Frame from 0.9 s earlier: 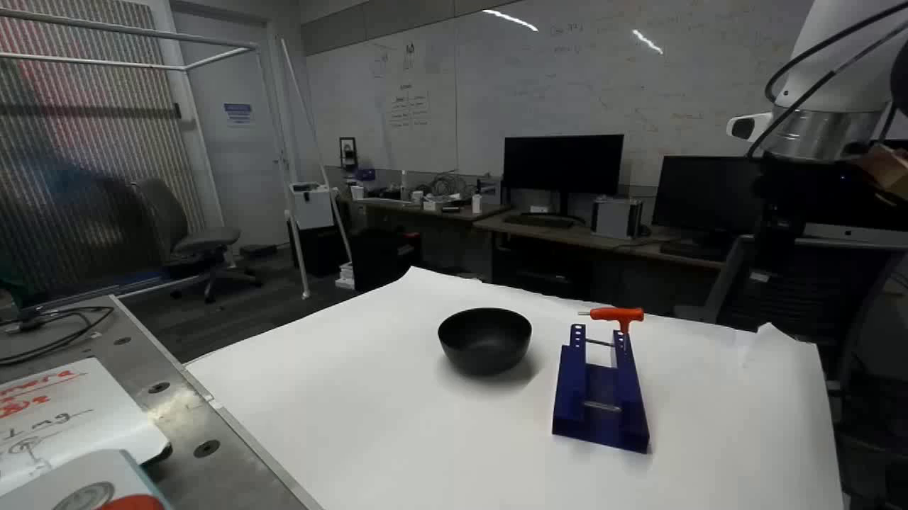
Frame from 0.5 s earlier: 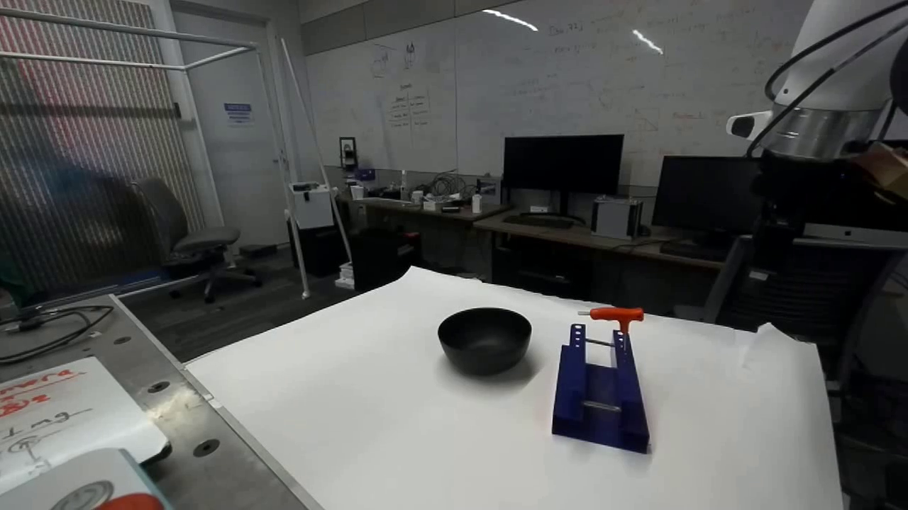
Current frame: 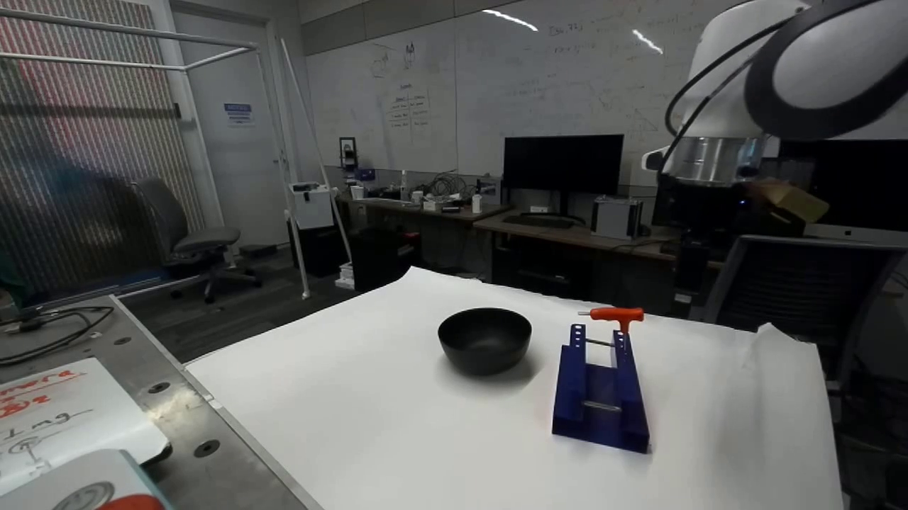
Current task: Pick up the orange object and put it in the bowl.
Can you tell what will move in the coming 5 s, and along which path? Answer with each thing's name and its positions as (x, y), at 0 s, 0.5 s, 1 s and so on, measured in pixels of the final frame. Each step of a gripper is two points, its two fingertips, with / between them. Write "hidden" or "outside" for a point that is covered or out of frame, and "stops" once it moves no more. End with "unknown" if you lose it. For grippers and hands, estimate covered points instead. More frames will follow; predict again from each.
orange T-handle hex key: (619, 323) (619, 323) (619, 323) (616, 298) (619, 241) (571, 266) (508, 269) (486, 238) (477, 261) (471, 298) (474, 319)
black bowl: (485, 340) (485, 340) (485, 340) (485, 340) (485, 340) (485, 340) (456, 329) stops
gripper: (681, 294)/(680, 318) (630, 319)/(631, 342) (622, 326)/(624, 335) (618, 300)/(619, 307) (622, 243)/(621, 249) (581, 266)/(576, 268) (510, 283)/(502, 281) (487, 236)/(480, 231) (480, 275)/(473, 270) (470, 313)/(462, 309) (475, 319)/(453, 310)

